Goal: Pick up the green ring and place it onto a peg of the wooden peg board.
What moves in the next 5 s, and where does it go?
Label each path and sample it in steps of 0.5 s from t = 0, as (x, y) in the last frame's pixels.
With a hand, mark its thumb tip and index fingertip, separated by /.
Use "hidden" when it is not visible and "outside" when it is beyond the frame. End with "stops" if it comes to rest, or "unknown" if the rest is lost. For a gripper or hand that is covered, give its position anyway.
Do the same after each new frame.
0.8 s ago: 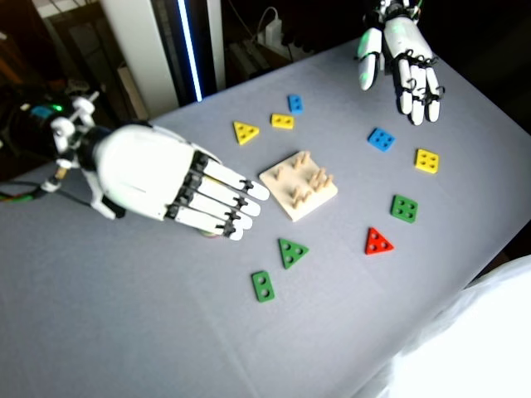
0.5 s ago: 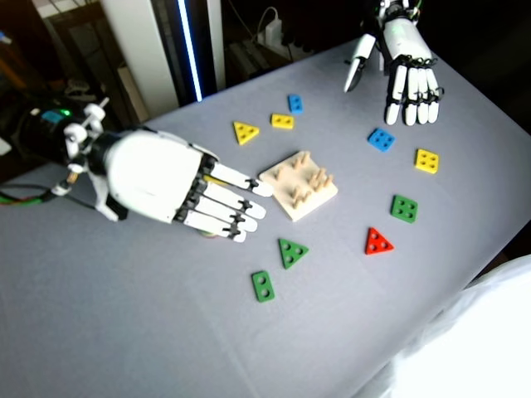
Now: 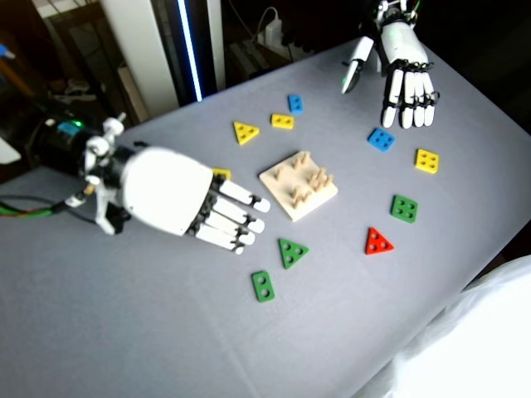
green ring: (209, 226) (209, 226) hidden hidden hidden hidden hidden hidden hidden hidden (285, 178)
left robot hand: (207, 186)/(269, 207) (203, 199)/(256, 220) (200, 210)/(242, 228) (200, 214)/(230, 230) (222, 196)/(249, 210) (250, 173)/(277, 184) (268, 160)/(294, 170) (271, 161)/(295, 171) (274, 162)/(297, 172) (274, 162)/(301, 170) (277, 162)/(312, 166)

